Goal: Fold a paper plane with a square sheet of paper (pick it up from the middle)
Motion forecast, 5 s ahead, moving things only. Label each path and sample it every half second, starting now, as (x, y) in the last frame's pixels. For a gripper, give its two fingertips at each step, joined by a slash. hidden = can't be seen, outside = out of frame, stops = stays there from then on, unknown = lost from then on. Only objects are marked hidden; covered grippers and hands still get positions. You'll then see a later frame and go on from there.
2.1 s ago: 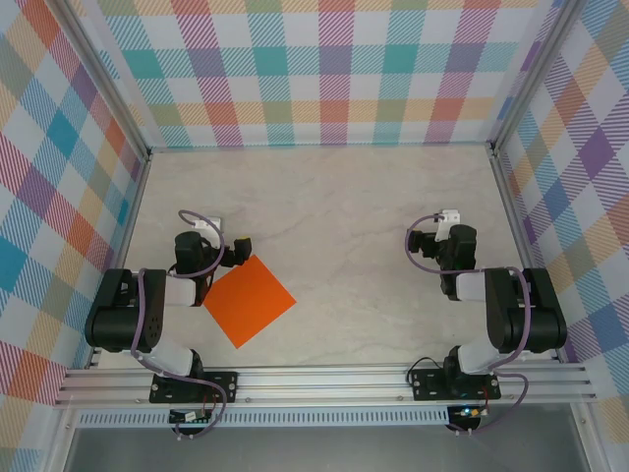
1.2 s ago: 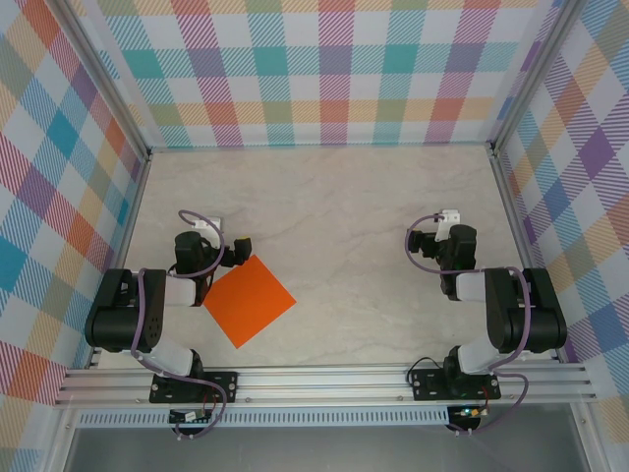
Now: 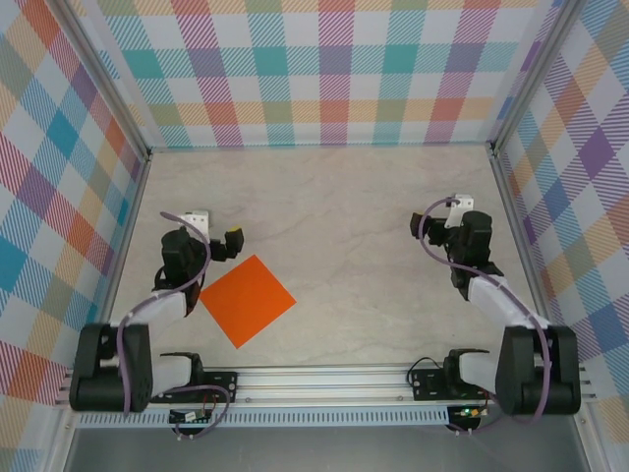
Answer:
orange square paper sheet: (246, 300) (246, 300) (246, 300) (246, 300) (246, 300) (246, 300) (275, 296) (304, 292) (324, 291) stops
robot's left gripper: (205, 225)/(237, 228) (191, 228)/(225, 227) (181, 246)/(210, 229) (188, 272)/(214, 251) (186, 287)/(213, 264) (167, 297)/(195, 270) (171, 296)/(198, 269) (184, 290)/(211, 266) (209, 285)/(234, 264) stops
robot's right gripper: (418, 214)/(451, 215) (390, 230)/(411, 236) (335, 254)/(354, 257) (316, 277)/(334, 277) (294, 297)/(310, 296) (259, 303)/(273, 302) (239, 293)/(253, 290) (267, 289)/(283, 287) (323, 283)/(339, 288) (328, 279)/(351, 282) (328, 288)/(362, 289)

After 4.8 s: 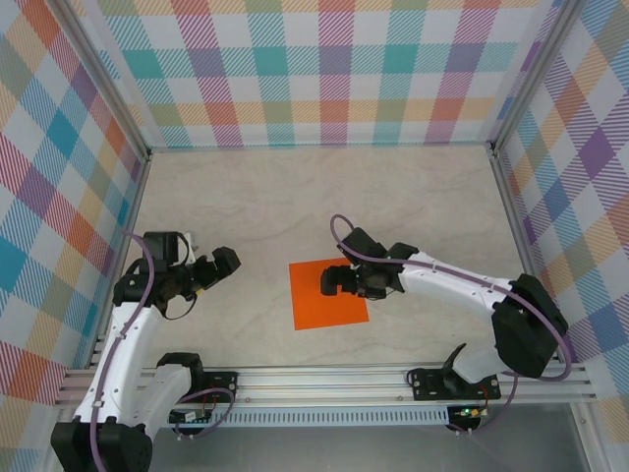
orange square paper sheet: (328, 293) (328, 293) (326, 288) (323, 283) (324, 281) (327, 280) stops
robot's left gripper: (210, 280)/(237, 262) (212, 282)/(239, 265) (224, 283)/(250, 267) (246, 283)/(275, 271) (254, 281)/(282, 270) (247, 281)/(276, 270) (237, 282)/(266, 269) (237, 283)/(266, 270) (239, 286)/(268, 273) stops
robot's right gripper: (327, 288)/(361, 290) (328, 287)/(362, 287) (320, 293)/(346, 292) (311, 280)/(334, 280) (317, 269)/(338, 274) (327, 266)/(358, 264) (318, 274)/(350, 267) (314, 274)/(346, 267) (317, 275)/(348, 266) (314, 278)/(345, 269) (313, 279)/(345, 271)

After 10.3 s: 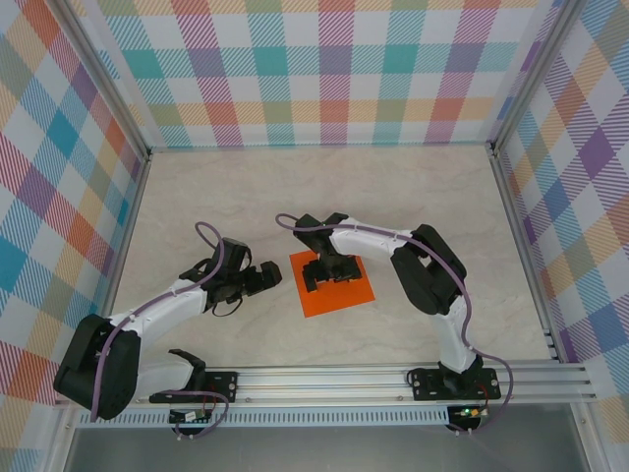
robot's right gripper: (317, 289)/(347, 281) (313, 285)/(345, 275) (305, 275)/(337, 266) (308, 275)/(337, 267) (319, 272)/(334, 269) (320, 268)/(328, 266) (321, 267)/(326, 266) (309, 266)/(340, 260) (310, 280)/(342, 272) (313, 280)/(342, 272) (322, 278)/(334, 274)

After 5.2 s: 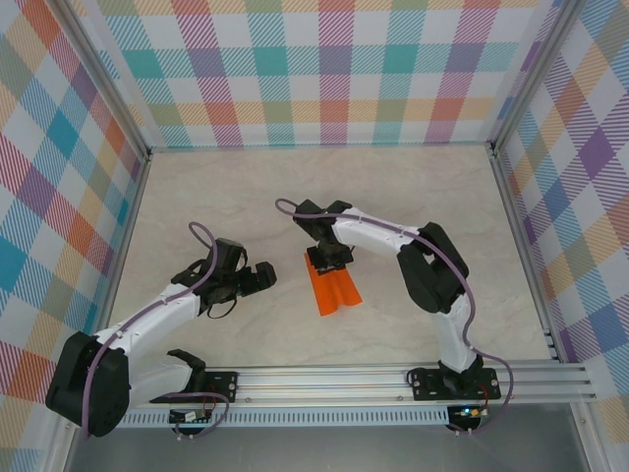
orange square paper sheet: (332, 278) (328, 273) (331, 269) (339, 269) (341, 270) stops
robot's left gripper: (240, 287)/(270, 277) (242, 280)/(272, 269) (270, 277)/(298, 268) (291, 273)/(315, 265) (294, 272)/(317, 264) (301, 270)/(321, 263) (302, 268)/(322, 260) (302, 268)/(322, 260) (302, 268)/(322, 260) (304, 267)/(321, 261) (331, 263)/(331, 263)
robot's right gripper: (325, 272)/(332, 270) (311, 247)/(318, 249) (330, 261)/(340, 266) (340, 262)/(358, 269) (346, 263)/(365, 270) (347, 263)/(369, 270) stops

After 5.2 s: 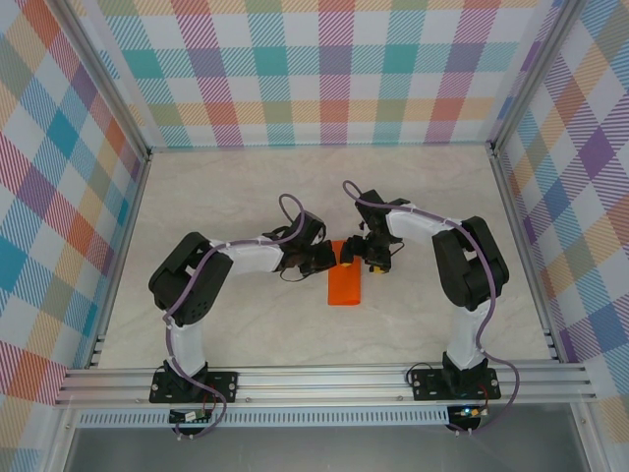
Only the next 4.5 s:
robot's right gripper: (348, 267)/(373, 273) (348, 268)/(373, 273) (356, 252)/(370, 256) (349, 267)/(349, 267) (352, 275)/(352, 275) (353, 275)/(353, 275) (354, 286)/(355, 287) (354, 285)/(355, 286) (356, 292)/(357, 293) (355, 295)/(357, 297)

